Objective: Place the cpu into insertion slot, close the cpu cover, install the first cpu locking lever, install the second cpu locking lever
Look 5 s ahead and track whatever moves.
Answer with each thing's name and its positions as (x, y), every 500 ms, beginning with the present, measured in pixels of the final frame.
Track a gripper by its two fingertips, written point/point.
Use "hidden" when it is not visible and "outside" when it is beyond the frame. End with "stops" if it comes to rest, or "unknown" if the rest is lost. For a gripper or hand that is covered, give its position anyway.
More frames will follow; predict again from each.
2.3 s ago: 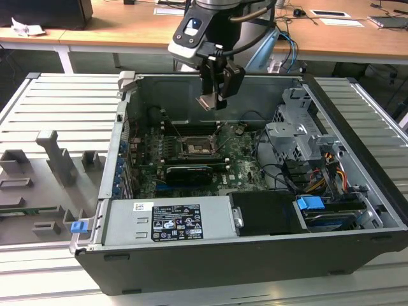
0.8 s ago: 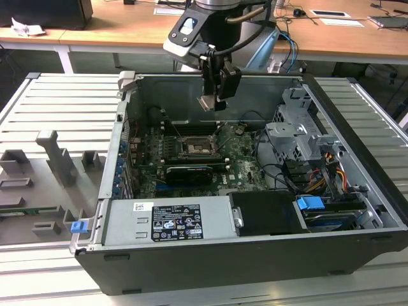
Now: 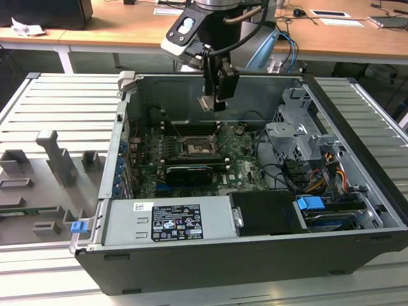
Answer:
silver square CPU: (213, 103) (213, 103) (213, 104) (214, 104) (214, 104) (214, 104) (214, 106) (213, 107) (213, 110) (213, 113) (213, 114)
gripper: (218, 113)/(211, 99) (218, 113)/(212, 99) (218, 114)/(212, 100) (217, 114)/(213, 100) (217, 115)/(213, 101) (217, 115)/(214, 101) (216, 116)/(215, 102) (215, 117)/(215, 103) (214, 120)/(215, 106) (214, 123)/(214, 109) (214, 124)/(214, 110)

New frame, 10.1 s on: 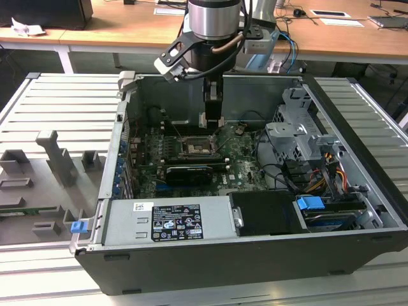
silver square CPU: (212, 121) (211, 123) (211, 124) (210, 125) (210, 126) (210, 127) (210, 128) stops
gripper: (213, 131)/(212, 117) (212, 132)/(211, 118) (212, 134)/(211, 119) (212, 135)/(211, 121) (211, 136)/(211, 122) (211, 138)/(210, 123) (211, 138)/(210, 124) stops

